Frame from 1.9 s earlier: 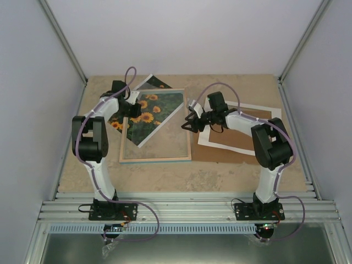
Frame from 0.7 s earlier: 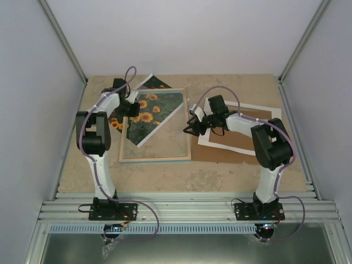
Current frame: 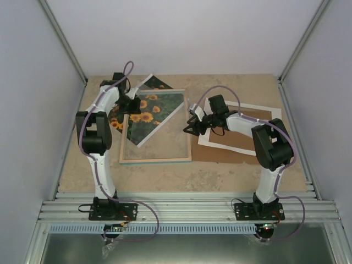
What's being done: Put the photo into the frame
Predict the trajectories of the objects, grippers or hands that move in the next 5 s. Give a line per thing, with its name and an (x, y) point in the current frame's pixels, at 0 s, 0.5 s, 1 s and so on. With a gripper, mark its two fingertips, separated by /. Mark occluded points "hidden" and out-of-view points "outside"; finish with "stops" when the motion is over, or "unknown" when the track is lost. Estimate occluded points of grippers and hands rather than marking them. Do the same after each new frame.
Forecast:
robot's left gripper: (140, 113)/(140, 113) (141, 114)/(142, 114) (143, 112)/(143, 112) (139, 115)/(139, 115) (138, 117)/(138, 117) (136, 118)/(136, 117) (135, 117)/(135, 117) (136, 117)/(136, 117) (137, 118)/(138, 118) (134, 118)/(140, 117) (130, 118)/(147, 121)
robot's right gripper: (184, 131)/(188, 123) (184, 131)/(188, 124) (184, 131)/(188, 123) (184, 131)/(188, 123) (185, 131)/(188, 123) (185, 131)/(188, 124) (185, 131)/(189, 124) (190, 128)/(195, 121) (188, 130)/(193, 125) stops

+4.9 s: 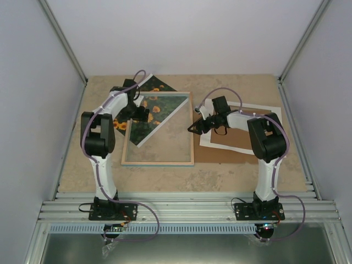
robot's left gripper: (130, 119)/(147, 121) (121, 107)/(140, 110) (123, 107)/(135, 108) (124, 108)/(138, 108) (125, 109)/(138, 109) (125, 108)/(138, 108) (125, 108)/(138, 108) (123, 108)/(136, 107) (124, 102)/(137, 102) (139, 104)/(151, 107) (137, 101)/(150, 104)
robot's right gripper: (188, 130)/(193, 125) (189, 128)/(194, 123) (190, 114)/(196, 108) (188, 88)/(197, 82) (185, 91)/(194, 85) (186, 93)/(194, 87) (186, 97)/(193, 89) (185, 98)/(192, 91) (191, 93)/(199, 84) (217, 140)/(223, 128) (218, 154)/(222, 142)

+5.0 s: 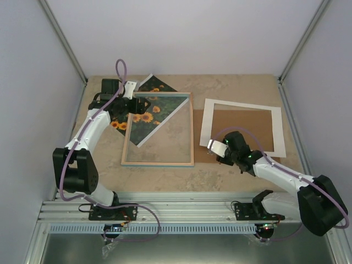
white mat border: (243, 127) (243, 127) (236, 122) (204, 108) (177, 105) (165, 113) (158, 121) (158, 124) (158, 124) (158, 127) (158, 128)
robot's left gripper: (136, 101)/(150, 104) (136, 100)/(150, 104) (134, 100)/(148, 103) (108, 97)/(126, 95) (73, 98)/(91, 88) (59, 97)/(76, 83) (62, 97)/(78, 84) (64, 99)/(81, 86) (65, 99)/(81, 86) stops
robot's right gripper: (218, 154)/(222, 142) (219, 152)/(221, 142) (217, 140)/(217, 139) (203, 107)/(203, 106) (183, 97)/(183, 97) (178, 93)/(178, 93) (186, 100)/(187, 100) (185, 102)/(185, 102) (185, 104)/(186, 104) (183, 106)/(190, 107) (182, 104)/(191, 101)

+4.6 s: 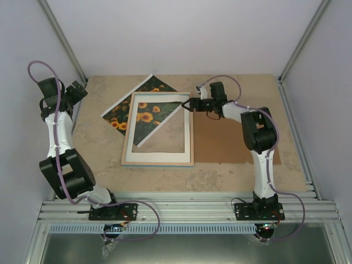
sunflower photo: (145, 109) (145, 109) (145, 109) (145, 109) (145, 109) (145, 109) (145, 109) (144, 109) (124, 98) (123, 78) (126, 71)
robot's left gripper: (65, 99)/(81, 86) (70, 99)/(88, 89) (88, 113)/(105, 108) (92, 112)/(106, 108) (97, 114)/(108, 111) (106, 115)/(114, 111) (113, 119)/(119, 112) (111, 112)/(113, 110) (100, 97)/(100, 97) (83, 60)/(83, 60) (131, 84)/(132, 84)
robot's right gripper: (182, 105)/(190, 105) (181, 104)/(191, 100) (186, 106)/(194, 97) (188, 115)/(195, 106) (189, 117)/(195, 108) (188, 117)/(195, 108) (188, 117)/(195, 108) (188, 116)/(195, 108) (188, 116)/(195, 108) (193, 112)/(200, 104) (200, 110)/(208, 106)

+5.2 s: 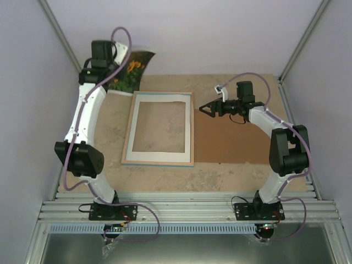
sunflower photo: (125, 71) (137, 68) (129, 77) (111, 70) (106, 72) (135, 108) (145, 116) (148, 118) (151, 120) (153, 122) (155, 124)
robot's left gripper: (118, 63)/(118, 63) (119, 57)/(119, 57) (135, 85)/(135, 85) (65, 48)/(65, 48) (125, 75)/(125, 75) (156, 113)/(156, 113) (164, 128)/(164, 128) (166, 131)/(166, 131) (167, 134)/(167, 134) (159, 125)/(166, 130) (146, 116)/(156, 120)
robot's right gripper: (200, 109)/(207, 106) (203, 108)/(210, 105) (204, 107)/(210, 106) (204, 107)/(210, 106) (204, 109)/(209, 109) (197, 114)/(202, 119) (180, 116)/(185, 122) (176, 115)/(180, 120) (178, 118)/(179, 120) (180, 123)/(180, 123) (183, 122)/(183, 122)

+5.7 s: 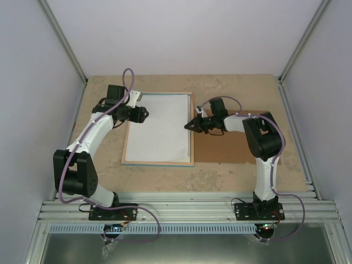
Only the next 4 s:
wooden picture frame: (159, 128) (159, 128) (159, 128) (159, 128) (159, 128) (159, 128) (158, 128) (157, 128) (152, 127)
robot's left gripper: (137, 111)/(148, 114) (137, 112)/(148, 114) (137, 111)/(148, 114) (136, 111)/(148, 114) (134, 110)/(147, 113) (171, 120)/(181, 131) (203, 130)/(208, 141) (193, 133)/(199, 143) (190, 136)/(198, 144)
robot's right gripper: (185, 127)/(185, 127) (187, 126)/(187, 127) (184, 126)/(185, 127) (182, 124)/(189, 127) (184, 120)/(193, 123) (212, 108)/(222, 105) (251, 122)/(262, 120) (265, 134)/(274, 136) (269, 138)/(278, 142)

